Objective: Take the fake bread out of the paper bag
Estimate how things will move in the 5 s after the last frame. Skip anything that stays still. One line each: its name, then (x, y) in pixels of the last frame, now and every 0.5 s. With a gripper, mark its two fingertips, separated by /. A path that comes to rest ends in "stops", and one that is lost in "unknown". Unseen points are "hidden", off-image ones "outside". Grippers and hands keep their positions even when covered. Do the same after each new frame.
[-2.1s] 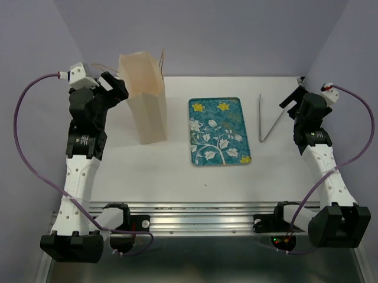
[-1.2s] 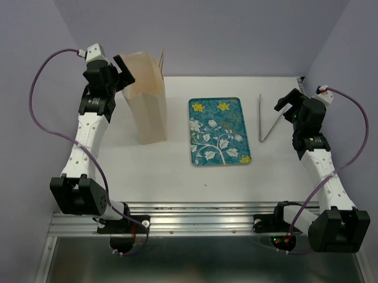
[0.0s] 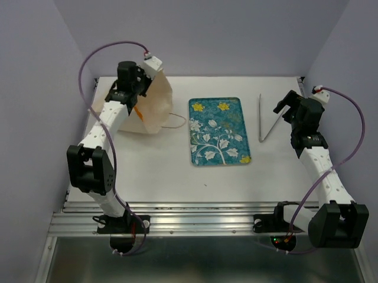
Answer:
brown paper bag: (136, 106) (141, 113) (145, 121) (145, 126) stops
metal tongs: (268, 119) (268, 119) (268, 119) (268, 119) (268, 119) (269, 117) (267, 113) (244, 117) (210, 137) (188, 144) (175, 143)
long braided bread loaf: (131, 108) (140, 120) (143, 128) (143, 132) (142, 133) (142, 134) (142, 134) (142, 134) (143, 134) (145, 133) (146, 132)
robot's left gripper: (145, 82)/(145, 82) (165, 114)/(165, 114) (164, 113)/(164, 113) (164, 120)/(164, 120) (164, 122)/(164, 122) (164, 122)/(164, 122) (164, 122)/(164, 122) (164, 122)/(164, 122) (165, 118)/(165, 118) stops
robot's right gripper: (281, 102)/(300, 112) (278, 110)/(295, 120) (267, 120)/(284, 129) (261, 122)/(277, 129) (260, 120)/(277, 126) (262, 117)/(276, 121) (265, 111)/(275, 114) (239, 121)/(246, 120) (213, 142)/(217, 137) (186, 148)/(192, 144) (171, 147)/(178, 142)

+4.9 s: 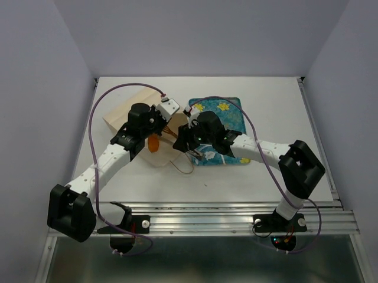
brown paper bag: (148, 127) (147, 126) (146, 124) (146, 124) (146, 124) (146, 123) (145, 121) stops
metal tongs: (176, 142) (169, 145) (172, 147) (172, 147) (177, 146) (194, 142) (217, 139) (235, 141) (241, 134) (236, 130) (234, 130)
long braided bread loaf: (146, 133) (147, 131) (149, 130) (151, 130) (156, 130) (171, 131) (191, 128) (210, 132) (223, 120) (220, 113) (221, 112)
robot's left gripper: (167, 117)/(167, 117) (168, 116)/(168, 116) (166, 115)/(166, 115) (166, 115)/(166, 115) (166, 112)/(166, 112) (165, 111)/(165, 111) (165, 109)/(165, 109) stops
robot's right gripper: (173, 146)/(180, 142) (162, 151)/(171, 145) (165, 150)/(174, 145) (167, 149)/(173, 146) (171, 146)/(176, 143) (192, 145)/(196, 143) (215, 142)/(219, 141) (233, 142)/(237, 143) (237, 129)/(241, 131) (234, 129)/(236, 131) (234, 129)/(236, 132)

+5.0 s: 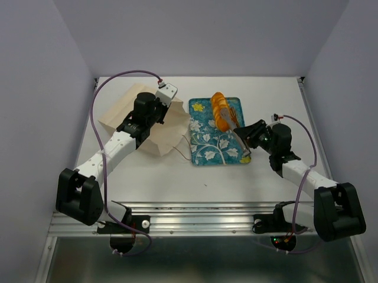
brown paper bag: (144, 120) (144, 120) (144, 120) (144, 120) (145, 122) (151, 127) stops
metal tongs: (234, 130) (235, 134) (238, 136) (241, 136) (245, 135) (222, 147) (202, 150) (185, 147) (175, 147) (170, 147) (166, 148)
long braided bread loaf: (221, 112) (221, 117) (224, 118) (226, 121) stops
robot's left gripper: (164, 107)/(164, 107) (164, 107)/(164, 107) (164, 107)/(164, 107) (164, 107)/(164, 107) (165, 110)/(165, 110) (168, 116)/(168, 116) (170, 121)/(170, 121) stops
robot's right gripper: (234, 129)/(236, 132) (234, 133)/(235, 136) (236, 135)/(238, 139) (239, 134)/(242, 141) (242, 135)/(246, 140) (223, 147)/(227, 148) (204, 158)/(207, 154) (184, 150)/(190, 146) (172, 153)/(179, 148) (166, 153)/(173, 147) (162, 153)/(169, 148)

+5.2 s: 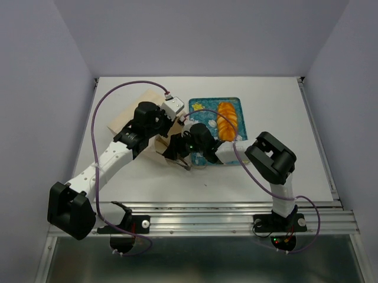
metal tongs: (165, 149) (164, 148) (165, 148) (173, 146) (183, 143) (194, 143) (206, 143) (219, 147) (233, 146) (239, 140) (239, 130)
small striped croissant: hidden hidden hidden hidden hidden (168, 121) (173, 124) (182, 129) (195, 125) (205, 115) (210, 105)
robot's right gripper: (162, 156)/(170, 152) (160, 156)/(168, 152) (162, 154)/(165, 153) (172, 151)/(176, 150) (184, 145)/(188, 144) (190, 148)/(193, 148) (207, 144)/(209, 144) (218, 151)/(220, 151) (232, 148)/(233, 148) (241, 142)/(242, 143) (239, 130)/(240, 131)

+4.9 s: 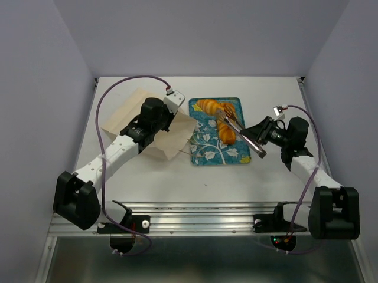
metal tongs: (240, 132) (233, 124) (227, 122) (224, 125) (224, 126) (226, 125) (228, 123) (229, 128) (220, 135) (202, 142) (186, 138)
small striped croissant: (210, 107) (207, 103) (203, 104) (202, 107) stops
robot's right gripper: (240, 131)/(241, 132) (231, 123)/(232, 125) (227, 122)/(226, 125) (224, 126)/(224, 129) (223, 125)/(223, 131) (224, 123)/(225, 131) (228, 120)/(230, 127) (230, 126)/(234, 128) (213, 151)/(216, 149) (200, 146)/(204, 145) (184, 140)/(189, 141)

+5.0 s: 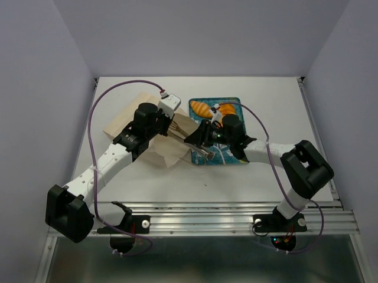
brown paper bag: (151, 129) (152, 130) (154, 130) (154, 130) (154, 130) (155, 129) (156, 128) (158, 128) stops
metal tongs: (185, 138) (181, 134) (176, 130) (176, 134) (175, 138) (176, 138) (174, 137) (173, 136) stops
robot's left gripper: (170, 119)/(170, 119) (172, 120)/(172, 120) (174, 121)/(174, 121) (175, 121)/(175, 121) (177, 122)/(177, 122) (176, 119)/(176, 119) (178, 117)/(178, 117) (182, 119)/(182, 119) stops
robot's right gripper: (184, 140)/(189, 141) (177, 136)/(182, 140) (175, 131)/(179, 137) (172, 135)/(177, 141) (172, 138)/(178, 143) (175, 136)/(180, 141) (174, 137)/(180, 142) (172, 135)/(177, 140) (170, 133)/(176, 138) (172, 133)/(173, 134) (181, 134)/(181, 135)

